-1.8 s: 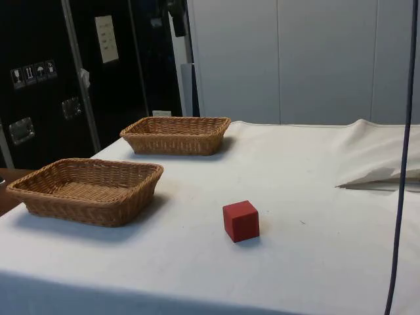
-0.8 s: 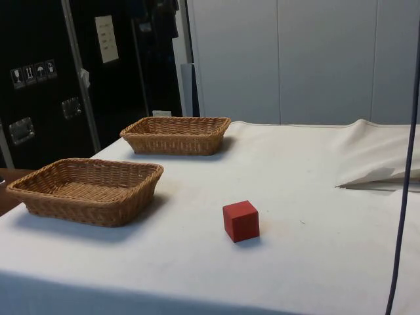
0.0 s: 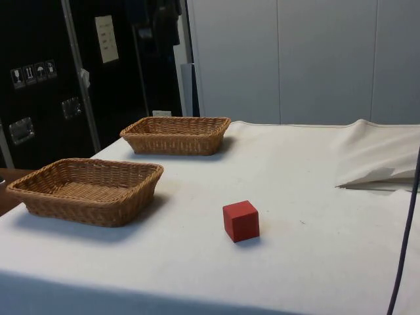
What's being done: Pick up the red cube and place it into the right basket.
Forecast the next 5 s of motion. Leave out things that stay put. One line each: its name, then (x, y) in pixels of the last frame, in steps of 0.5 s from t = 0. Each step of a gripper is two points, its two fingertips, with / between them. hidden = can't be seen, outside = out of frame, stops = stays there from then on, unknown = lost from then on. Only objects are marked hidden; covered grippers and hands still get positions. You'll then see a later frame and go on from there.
black two-finger gripper: (148, 52)/(173, 43) (155, 69)/(175, 59) (164, 85)/(180, 74) (178, 100)/(188, 88) (195, 124)/(198, 111) (212, 158)/(207, 142) (224, 183)/(214, 164) (240, 196)/(224, 177) (244, 208)/(226, 188) (249, 219)/(229, 198) (248, 229)/(229, 208)

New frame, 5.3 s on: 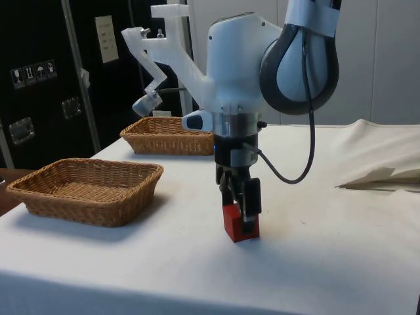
red cube: (241, 221) (239, 220) (236, 200) (232, 175) (226, 152) (221, 135) (217, 124) (212, 114) (209, 105) (206, 101) (205, 101)
black two-finger gripper: (248, 231)/(228, 210) (243, 232)/(234, 215) (240, 211)/(231, 196) (235, 185)/(228, 171) (228, 161)/(223, 149) (222, 144)/(220, 134) (216, 131)/(216, 123) (211, 121)/(213, 113) (207, 111)/(209, 104) (204, 108)/(207, 101) (203, 107)/(207, 100)

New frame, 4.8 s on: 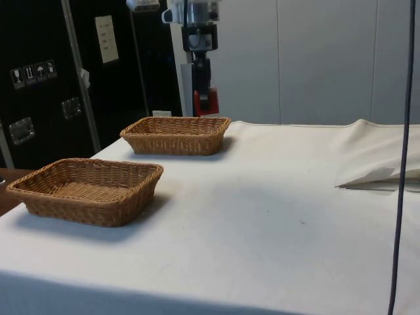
red cube: (206, 102) (204, 99) (203, 99) (203, 98) (201, 101) (198, 106) (196, 112) (196, 116) (191, 127) stops
black two-finger gripper: (204, 108)/(207, 101) (202, 106)/(206, 99) (200, 106)/(206, 99) (199, 105)/(206, 98) (197, 108)/(205, 102) (194, 112)/(203, 106) (191, 118)/(200, 113) (191, 122)/(201, 117) (184, 133)/(198, 127) (183, 133)/(199, 127) (182, 123)/(198, 117)

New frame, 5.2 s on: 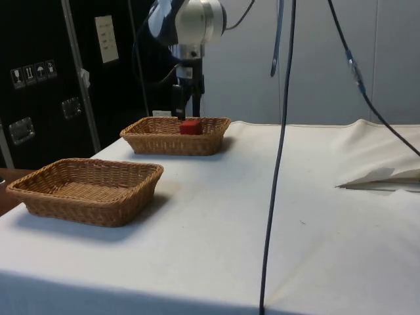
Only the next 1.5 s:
black two-finger gripper: (181, 119)/(198, 114) (173, 102)/(190, 96) (163, 90)/(179, 85) (152, 85)/(168, 80)

